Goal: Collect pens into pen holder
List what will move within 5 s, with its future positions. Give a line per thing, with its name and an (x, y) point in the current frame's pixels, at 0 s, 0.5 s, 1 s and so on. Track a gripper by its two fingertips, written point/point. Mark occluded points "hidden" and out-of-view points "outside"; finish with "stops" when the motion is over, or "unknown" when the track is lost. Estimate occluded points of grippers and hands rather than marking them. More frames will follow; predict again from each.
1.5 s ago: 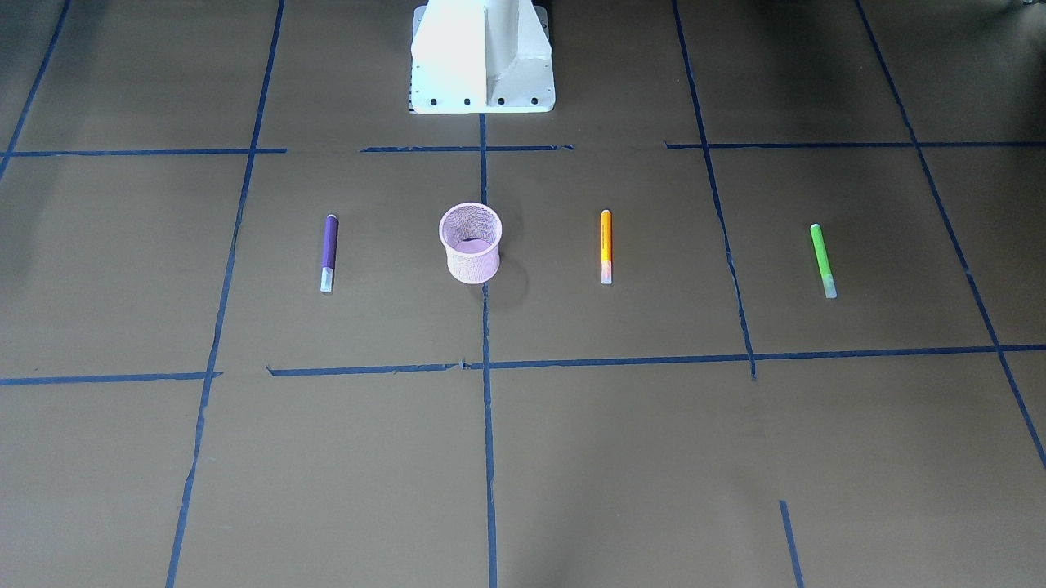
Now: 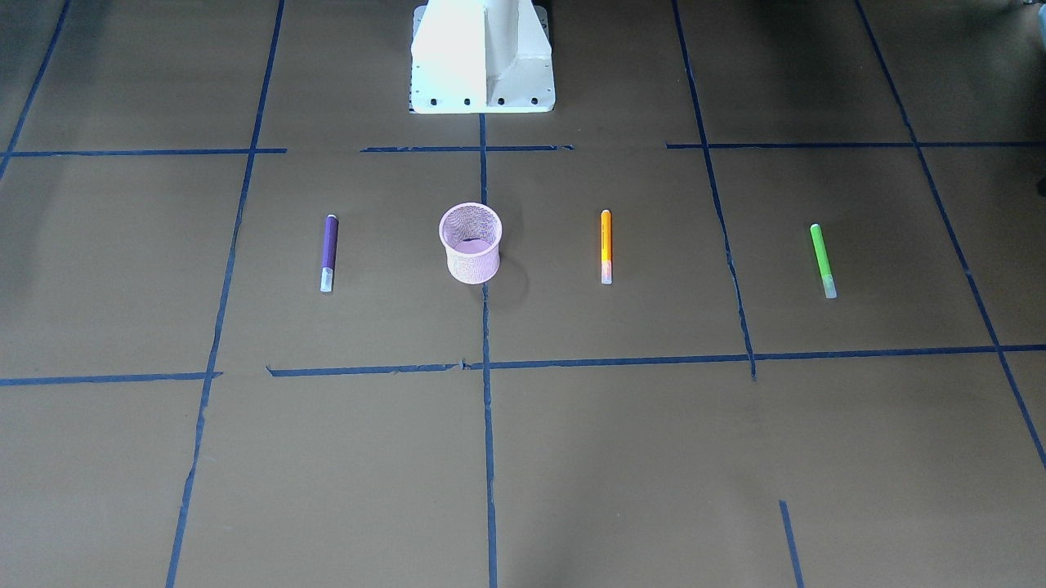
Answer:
green highlighter pen: (824, 261) (824, 261) (824, 261) (824, 261) (824, 261) (824, 261) (820, 261) (800, 262) (780, 263) (722, 254) (625, 235)
robot's left gripper: outside/(1031, 194) (984, 236)/(927, 230) (883, 259)/(829, 255) (851, 272)/(799, 268) (847, 271)/(795, 266) (850, 269)/(799, 264) (837, 271)/(812, 269) (827, 271)/(817, 270) (805, 279)/(794, 277) (718, 263)/(707, 259) (593, 247)/(582, 243)

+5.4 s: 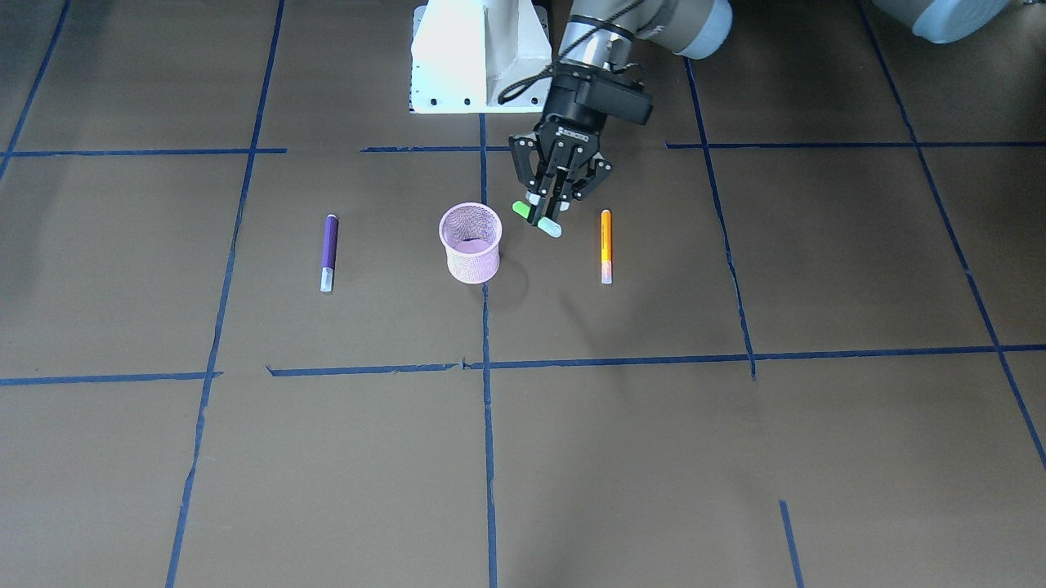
green highlighter pen: (538, 219) (495, 232) (477, 239) stops
robot's left gripper: (548, 233)/(536, 230) (494, 235)/(483, 233) (488, 256)/(477, 255) (491, 247)/(466, 243) (492, 213)/(432, 198) (517, 203)/(456, 189) (573, 189)/(510, 177) (648, 184)/(585, 171) (666, 179)/(603, 166) stops

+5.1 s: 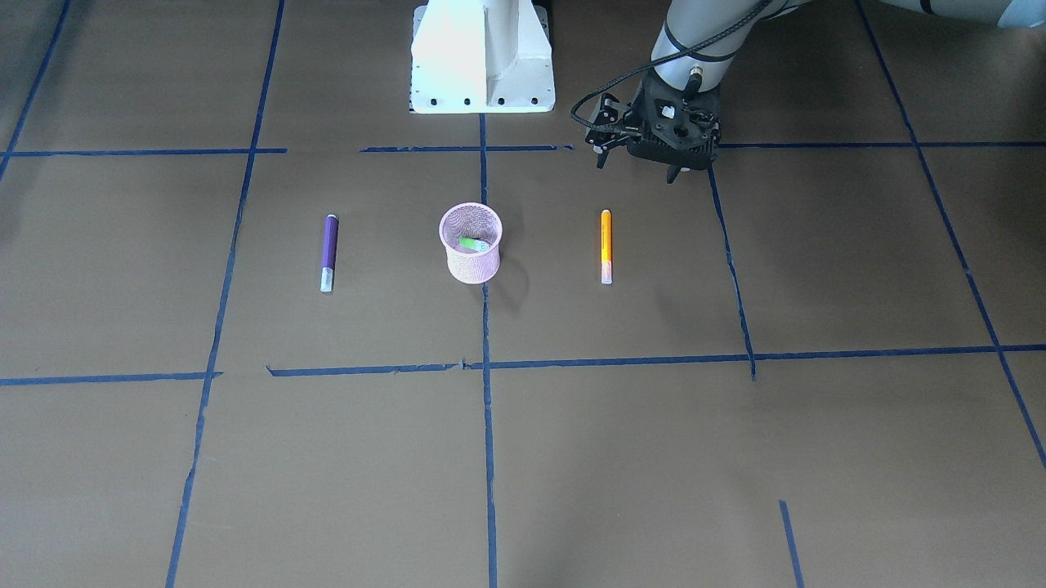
yellow highlighter pen: hidden hidden hidden hidden hidden hidden hidden hidden (91, 299) (274, 300) (375, 274)
robot's left gripper: (664, 180)/(601, 167) (664, 181)/(602, 168) (664, 181)/(601, 168) (664, 181)/(601, 167) (663, 180)/(601, 167) (664, 180)/(601, 167) (664, 181)/(602, 168) (665, 182)/(602, 169) (664, 182)/(601, 169) (665, 183)/(602, 171) (704, 192)/(640, 189)
robot's right gripper: outside outside outside outside outside outside outside outside (97, 311)/(84, 319) (284, 316)/(271, 323) (411, 284)/(398, 290)

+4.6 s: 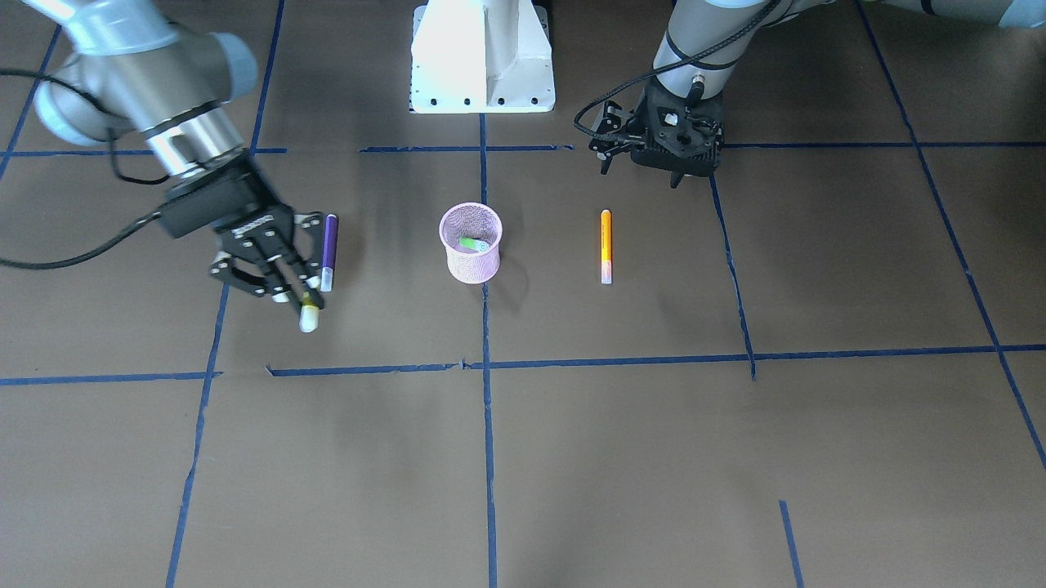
yellow highlighter pen: (309, 301) (391, 268) (454, 237) (476, 209) (474, 218) (470, 229) (466, 240) stops
robot's left gripper: (667, 184)/(605, 172) (718, 194)/(654, 194) (739, 197)/(675, 200) (739, 198)/(676, 201) (738, 198)/(675, 201) (737, 198)/(674, 201) (738, 197)/(675, 201) (736, 197)/(673, 201) (703, 193)/(642, 194) (668, 212)/(609, 213) (647, 248)/(595, 249)
robot's right gripper: (316, 313)/(304, 320) (429, 274)/(416, 280) (491, 226)/(479, 231) (482, 217)/(470, 221) (471, 225)/(459, 229) (469, 236)/(458, 239) (479, 235)/(459, 240) (504, 215)/(444, 234) (474, 231)/(410, 250) (386, 244)/(318, 256) (325, 230)/(256, 246)

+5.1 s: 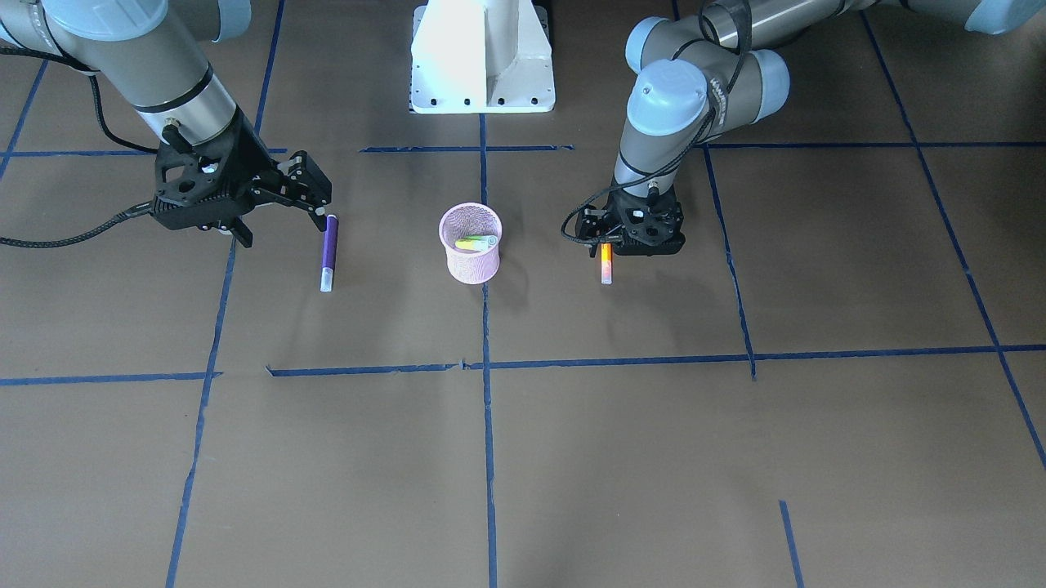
orange highlighter pen: (606, 247) (606, 247) (606, 247) (606, 247) (607, 246) (601, 244) (569, 241) (537, 238) (501, 237) (479, 237) (474, 238)
robot's left gripper: (644, 252)/(593, 254) (631, 258)/(593, 258) (626, 255)/(590, 255) (625, 256)/(591, 255) (616, 257)/(600, 257) (608, 253)/(598, 253) (583, 242)/(572, 241) (538, 243)/(526, 240) (491, 253)/(479, 249) (474, 256)/(463, 253) (471, 256)/(457, 252)

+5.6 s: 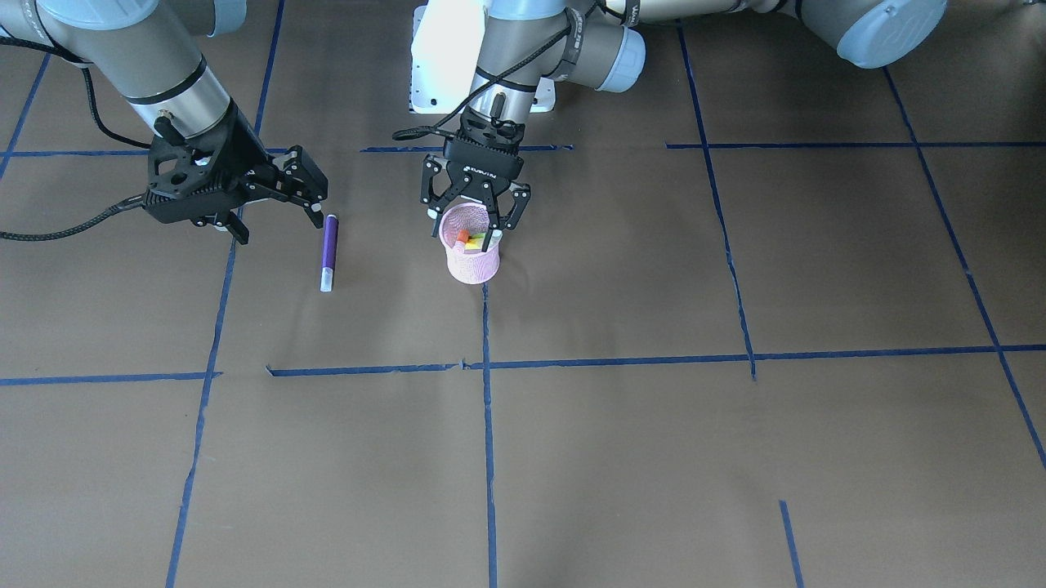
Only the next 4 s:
robot's left gripper: (481, 244)/(430, 228) (487, 235)/(427, 213) (541, 237)/(480, 222) (631, 216)/(569, 213) (676, 205)/(614, 204) stops
robot's right gripper: (320, 226)/(250, 242) (320, 227)/(250, 242) (317, 229)/(248, 243) (329, 239)/(263, 246) (358, 242)/(300, 244) (359, 244)/(311, 245) (343, 253)/(317, 253) stops

